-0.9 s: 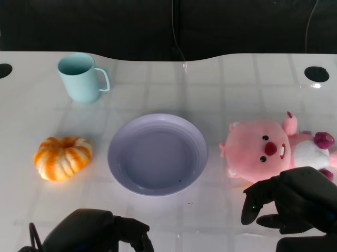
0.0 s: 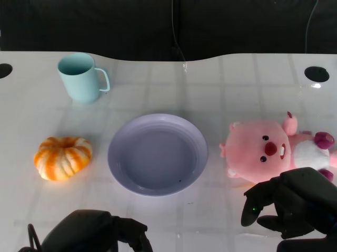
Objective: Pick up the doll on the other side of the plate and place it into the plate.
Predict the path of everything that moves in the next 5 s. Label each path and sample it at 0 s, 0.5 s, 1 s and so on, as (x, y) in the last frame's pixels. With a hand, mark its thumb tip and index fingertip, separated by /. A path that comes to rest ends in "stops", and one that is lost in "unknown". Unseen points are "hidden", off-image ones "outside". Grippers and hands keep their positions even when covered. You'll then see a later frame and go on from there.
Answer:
pink plush doll: (278, 153) (278, 153) (278, 153) (278, 153) (278, 153) (279, 150) (281, 145) (279, 140) (275, 139) (266, 139) (248, 124)
left robot hand: (128, 251)/(151, 251) (127, 251)/(150, 251) (126, 251)/(148, 251) (125, 251)/(148, 251) (126, 251)/(149, 251) (127, 251)/(150, 251) (128, 251)/(151, 251) (131, 251)/(154, 251) stops
right robot hand: (258, 220)/(245, 225) (254, 212)/(236, 197) (252, 203)/(233, 158) (268, 183)/(260, 115) (280, 181)/(276, 112) (285, 174)/(281, 117) (290, 166)/(285, 121) (289, 157)/(281, 117) (286, 156)/(276, 120) (279, 153)/(269, 122) (262, 139)/(248, 103)

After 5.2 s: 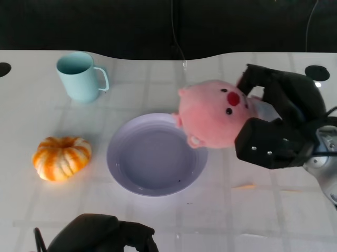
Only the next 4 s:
pink plush doll: (240, 117) (190, 122) (173, 147) (167, 152) stops
left robot hand: (134, 251)/(157, 251) (140, 251)/(163, 251) (141, 251)/(164, 251) (141, 251)/(164, 251) (141, 251)/(163, 251) (140, 251)/(163, 251) (138, 251)/(158, 251) (136, 251)/(156, 251) (133, 251)/(153, 251)
right robot hand: (254, 132)/(239, 93) (204, 135)/(189, 98) (184, 153)/(168, 121) (182, 156)/(159, 117) (211, 155)/(184, 109) (244, 167)/(222, 144) (271, 196)/(252, 202) (278, 209)/(266, 217) (274, 212)/(265, 220)

